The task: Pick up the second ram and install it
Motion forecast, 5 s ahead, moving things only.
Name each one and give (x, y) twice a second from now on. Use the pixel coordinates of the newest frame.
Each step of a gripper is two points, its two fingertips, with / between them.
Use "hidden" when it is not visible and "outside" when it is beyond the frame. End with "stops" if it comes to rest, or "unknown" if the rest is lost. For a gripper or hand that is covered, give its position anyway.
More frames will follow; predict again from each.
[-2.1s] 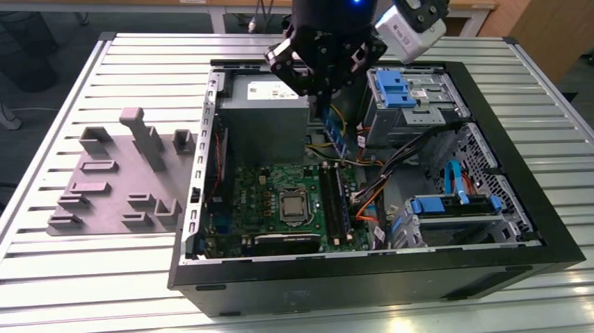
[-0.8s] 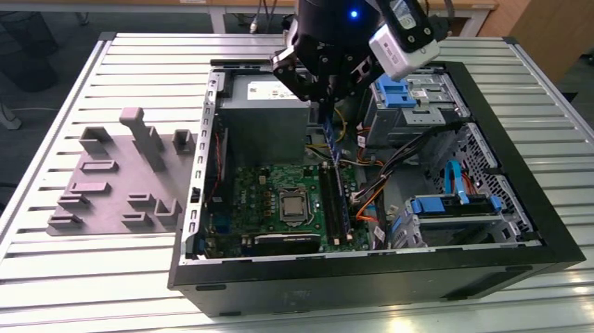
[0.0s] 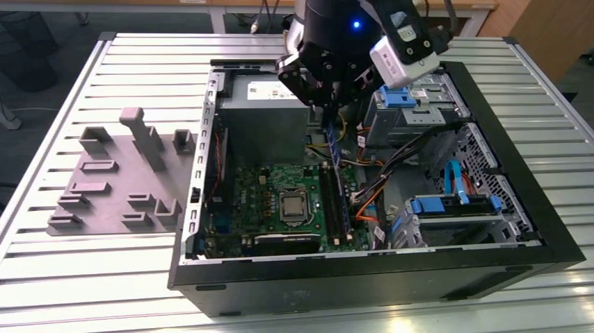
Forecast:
blue RAM stick: (332, 144) (338, 148) (343, 153) (343, 157) (343, 160) (342, 163) (341, 166) (341, 168) (339, 172) (338, 176) (338, 179)
gripper: (327, 125)/(324, 125) (334, 129)/(331, 129) (338, 134)/(335, 134) (338, 138)/(335, 138) (338, 138)/(335, 139) (337, 139)/(334, 139) (336, 143)/(333, 143) (335, 147)/(332, 147) (334, 151)/(331, 151) (333, 154)/(330, 155) (332, 158)/(329, 158)

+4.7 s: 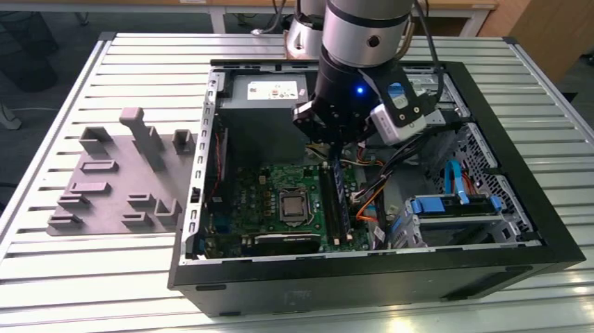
blue RAM stick: (338, 178) (338, 179) (337, 181) (337, 183) (337, 184) (337, 186) (337, 187) stops
gripper: (333, 156)/(330, 156) (332, 159)/(329, 160) (331, 162)/(328, 162) (331, 163)/(328, 163) (331, 165)/(328, 165) (330, 168)/(328, 168) (330, 170)/(328, 170) (331, 171)/(328, 171) stops

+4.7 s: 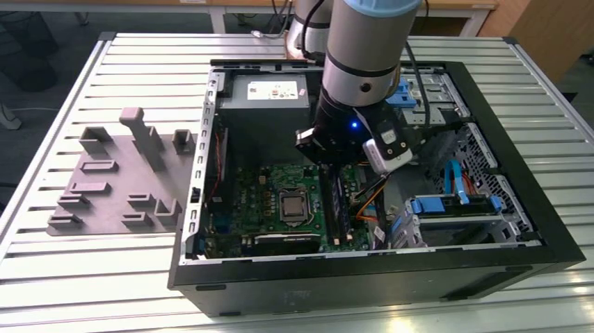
gripper: (331, 175)/(329, 175) (331, 176)/(329, 176) (331, 178)/(329, 178) (331, 179)/(329, 179) (331, 179)/(329, 179) (331, 180)/(329, 180) (331, 181)/(329, 181) (331, 184)/(328, 184) (331, 186)/(329, 186) stops

